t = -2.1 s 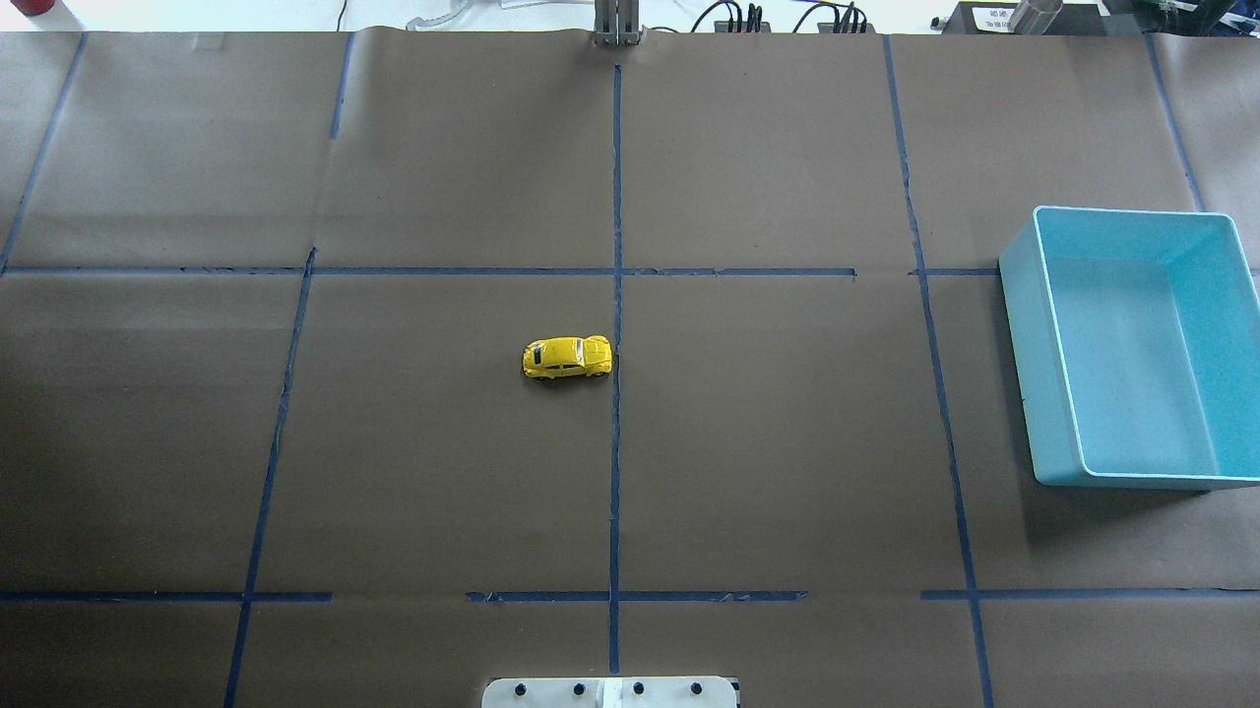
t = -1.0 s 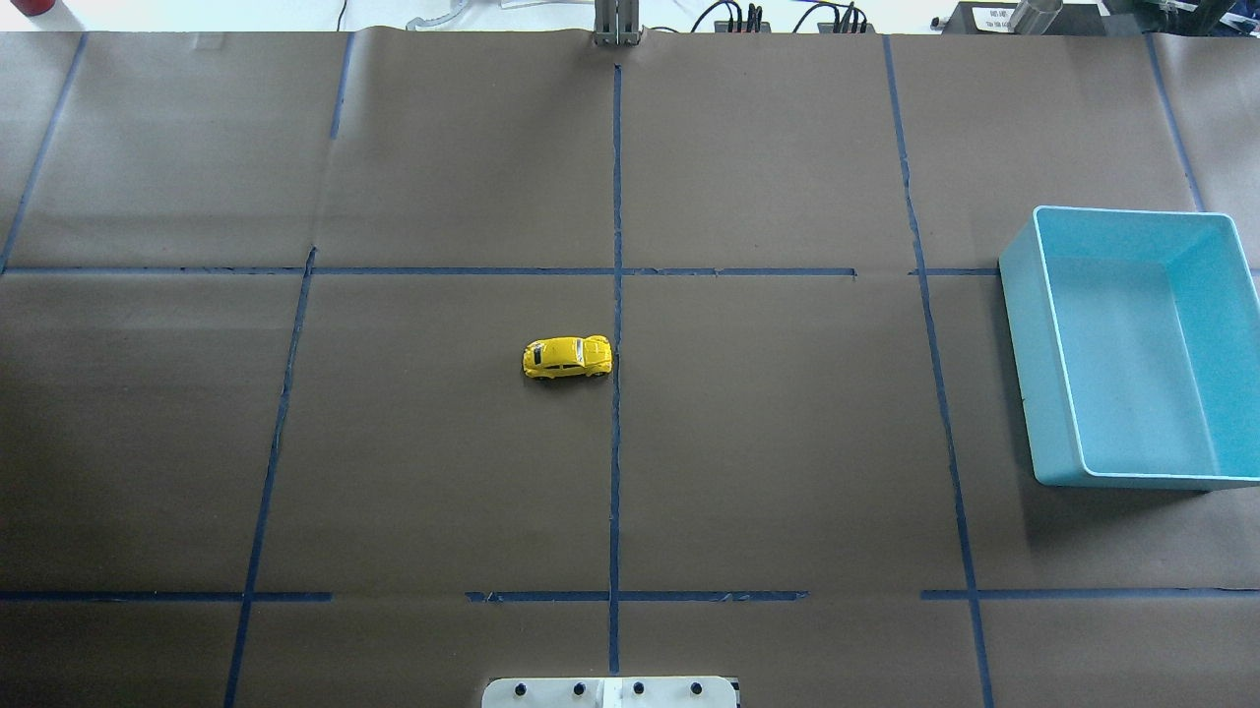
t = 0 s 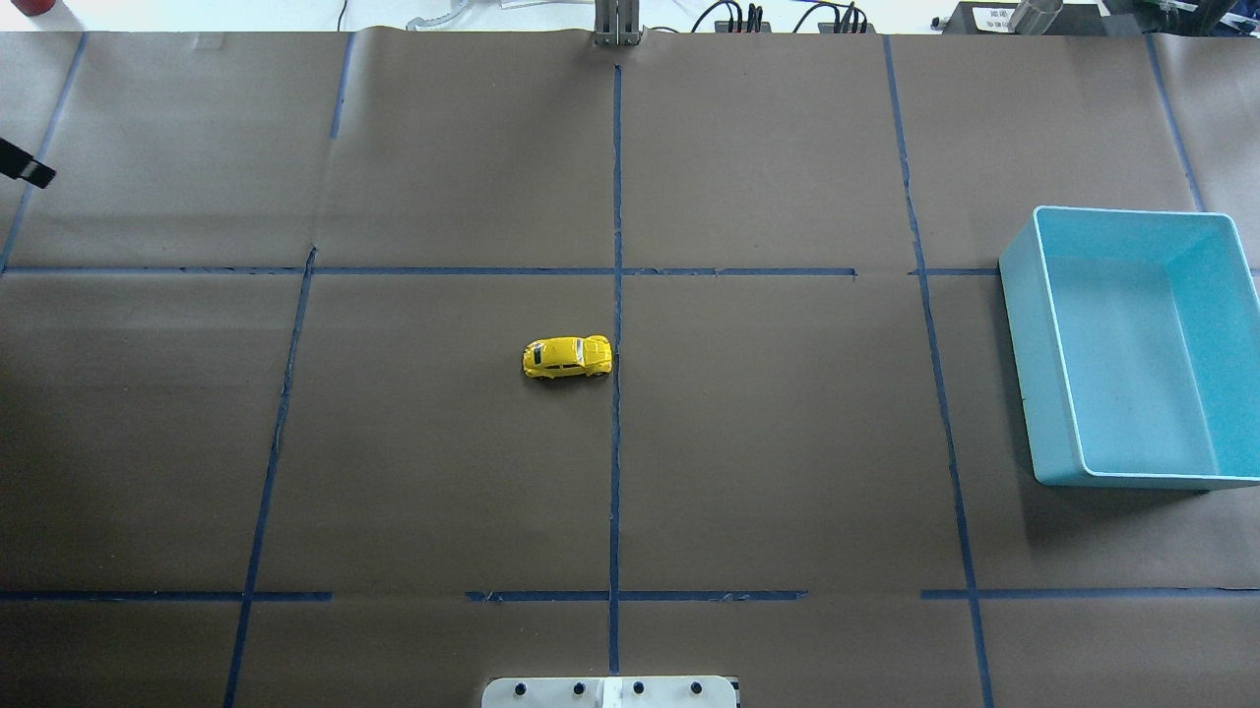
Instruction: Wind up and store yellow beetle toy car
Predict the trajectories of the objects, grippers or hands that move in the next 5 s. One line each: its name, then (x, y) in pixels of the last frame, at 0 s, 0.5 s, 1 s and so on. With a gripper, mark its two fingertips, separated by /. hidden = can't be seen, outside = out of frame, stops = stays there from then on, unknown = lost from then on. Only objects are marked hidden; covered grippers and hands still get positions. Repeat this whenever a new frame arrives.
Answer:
yellow beetle toy car: (567, 356) (567, 356) (567, 356) (567, 356) (567, 356) (567, 356) hidden hidden hidden hidden (610, 338)
robot's left gripper: (42, 139)/(96, 181) (287, 193)/(322, 245) (506, 257)/(530, 317) (625, 288)/(642, 352) (630, 288)/(628, 359) (597, 301)/(586, 371) (589, 305)/(578, 373) (586, 313)/(580, 380) (589, 328)/(585, 392) (596, 347)/(594, 387) (638, 324)/(635, 361)

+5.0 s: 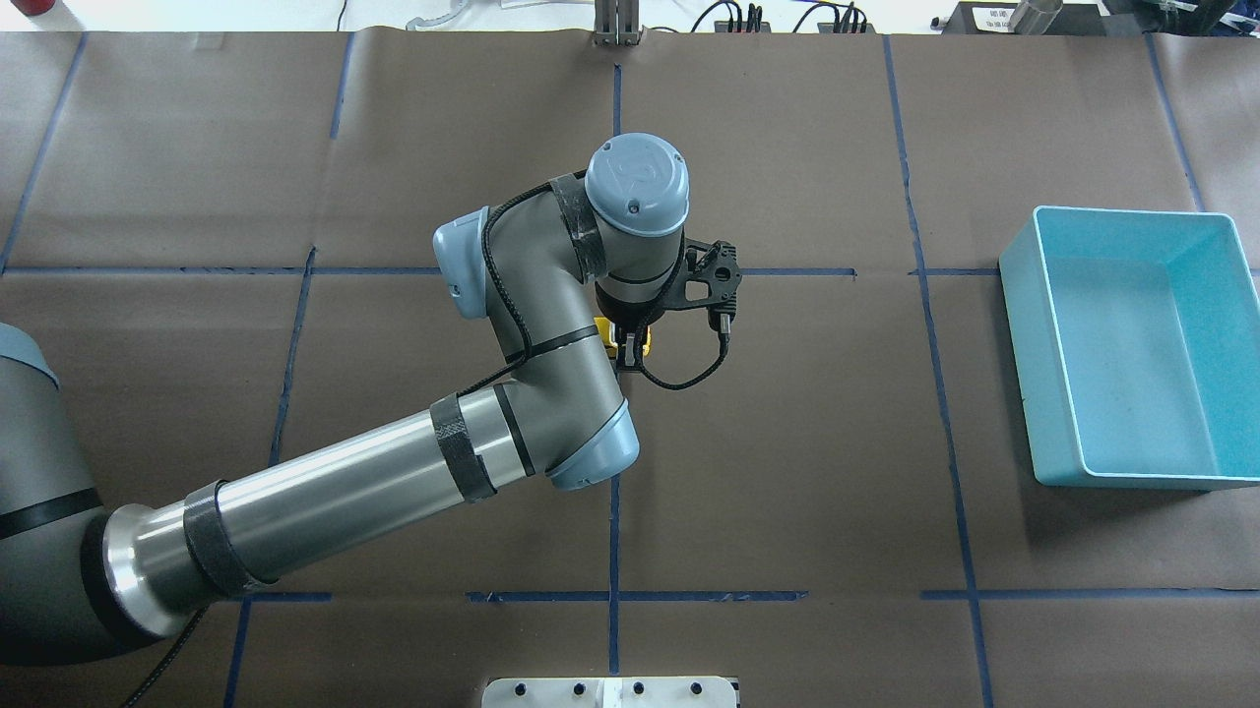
yellow beetle toy car: (608, 338) (639, 336) (638, 337) (636, 338) (633, 338) (627, 336) (621, 336) (609, 333) (595, 327) (582, 328) (539, 328)
robot's left gripper: (636, 325)/(633, 362) (663, 322)/(661, 360) (663, 325)/(661, 361) (661, 325)/(658, 362) (659, 324)/(656, 360) (651, 321)/(649, 357) (645, 322)/(644, 358) (636, 318)/(635, 354) (619, 312)/(619, 347) (596, 318)/(595, 353) (566, 316)/(565, 350)

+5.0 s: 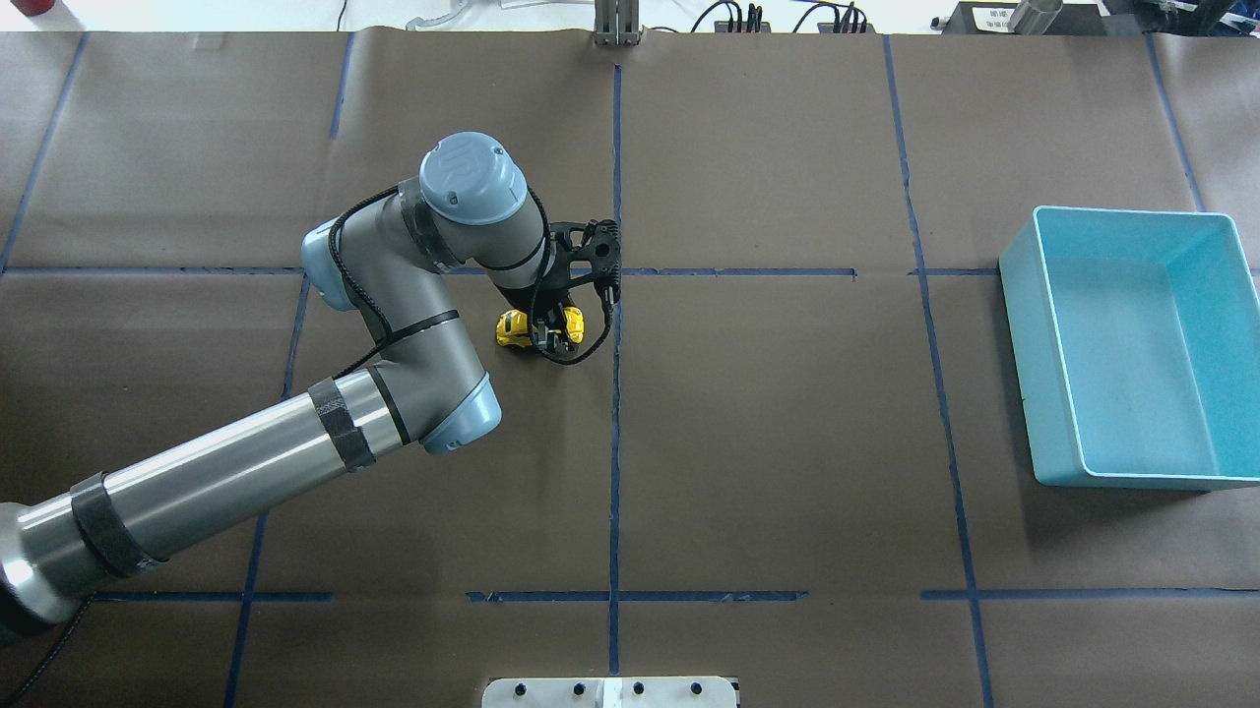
yellow beetle toy car: (539, 328) (518, 328) (501, 332) (493, 332) (623, 331) (768, 331) (926, 319) (955, 317) stops
robot's left gripper: (567, 316)/(566, 350) (545, 319)/(544, 353) (528, 321)/(526, 355) (521, 323)/(518, 359) (520, 307)/(515, 369) (520, 307)/(515, 369) (520, 305)/(515, 367) (486, 278)/(485, 340) (389, 236)/(400, 295) (305, 205)/(328, 259) (211, 154)/(245, 206)

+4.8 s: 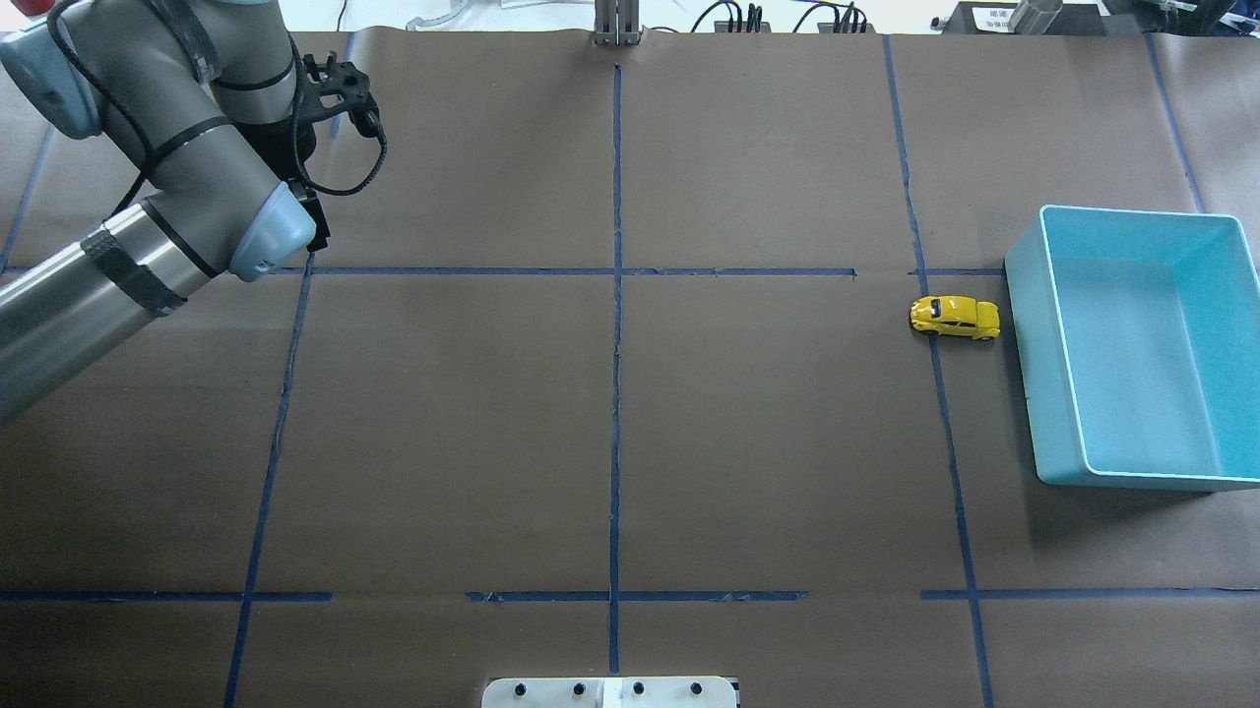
robot's left gripper: (265, 179)/(293, 232) (70, 114)/(121, 160) outside outside outside stops
robot's right gripper: outside outside outside (1218, 213)/outside (1158, 216)/(1205, 155) (1073, 244)/(1100, 177) (1038, 267)/(1043, 198) (1002, 289)/(1001, 222) (974, 316)/(971, 251) (968, 327)/(964, 263) (960, 340)/(956, 276)

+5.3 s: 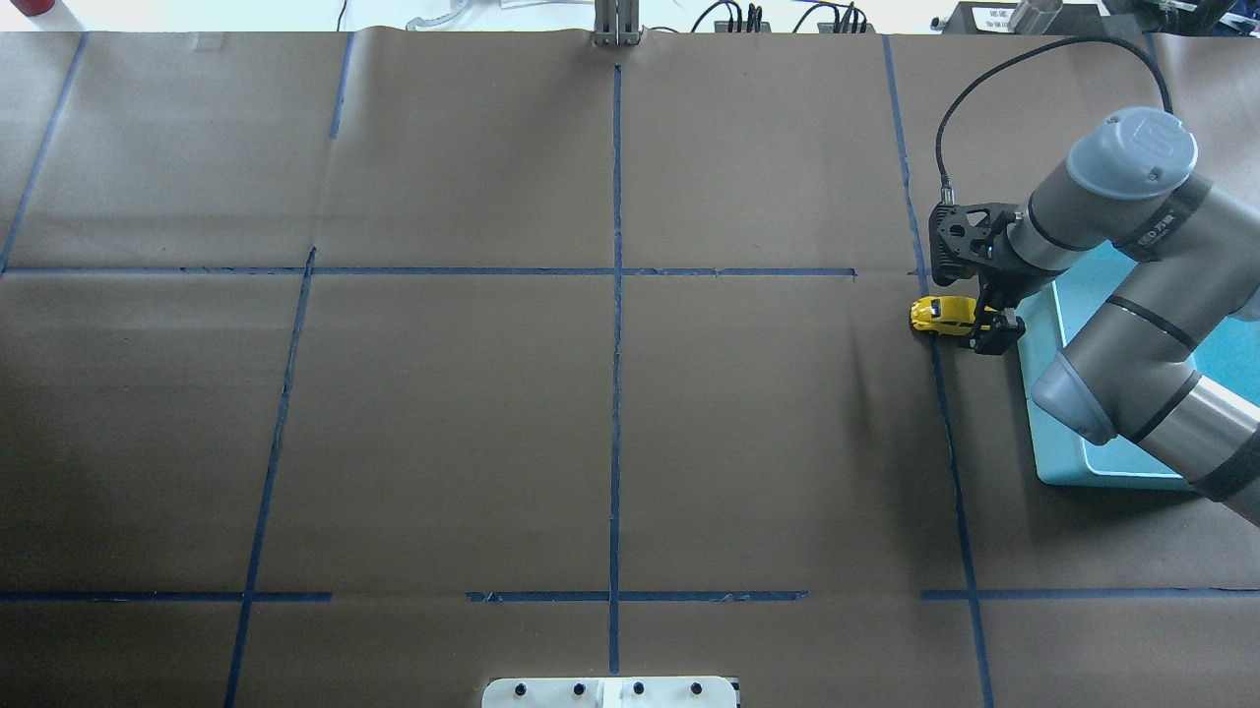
yellow beetle toy car: (955, 317) (955, 317) (955, 317) (953, 316) (960, 313) (1007, 304) (1055, 295) (1103, 291) (1152, 320) (1175, 337) (1151, 343)
robot's right gripper: (959, 346)/(954, 283) (958, 349)/(952, 288) (952, 352)/(947, 291) (947, 344)/(943, 302) (938, 328)/(935, 297) (932, 303)/(931, 268) (1017, 303)/(1015, 264) (1143, 326)/(1138, 286) (1184, 357)/(1176, 319) (1165, 361)/(1160, 326) (1125, 359)/(1121, 326)

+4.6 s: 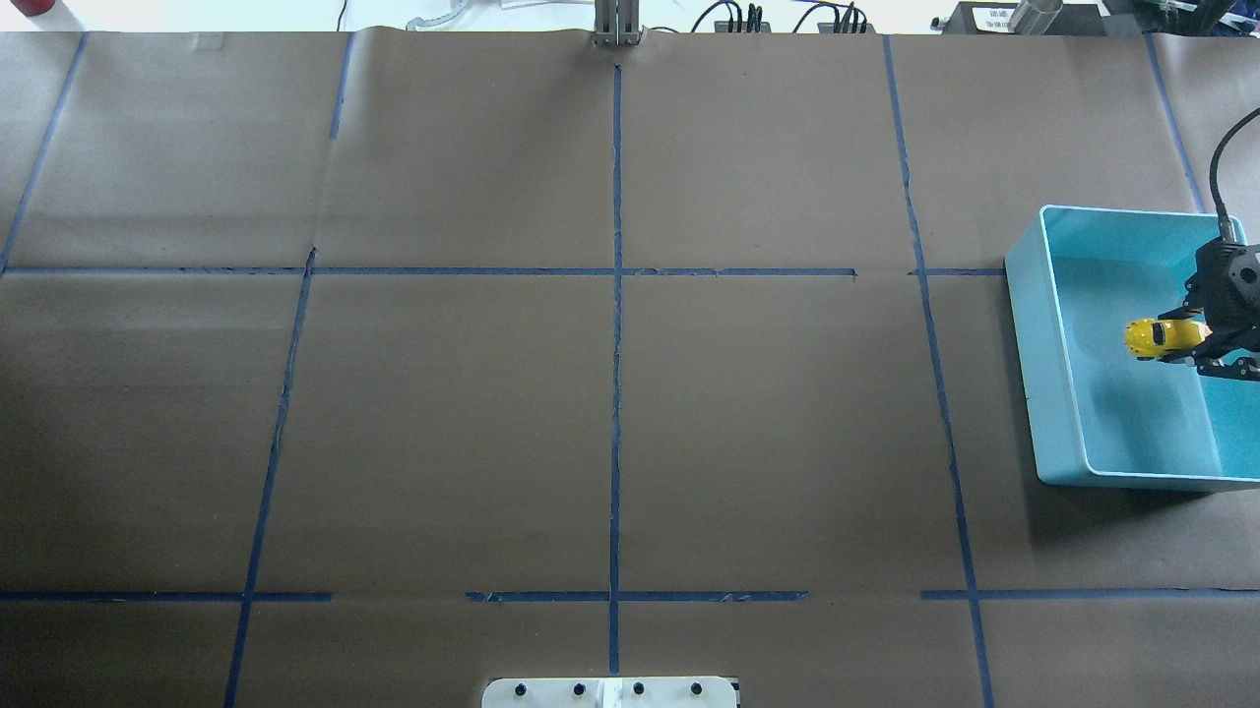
yellow beetle toy car: (1171, 338) (1143, 345) (1114, 352) (1112, 359) (1112, 367) (1107, 374) stops
robot's right gripper: (1156, 358)/(1152, 324) (1116, 366)/(1111, 332) (1101, 372)/(1096, 339) (1103, 381)/(1097, 348) (1105, 388)/(1099, 356) (1111, 397)/(1100, 341) (1119, 397)/(1105, 329) (1190, 352)/(1186, 284) outside outside outside

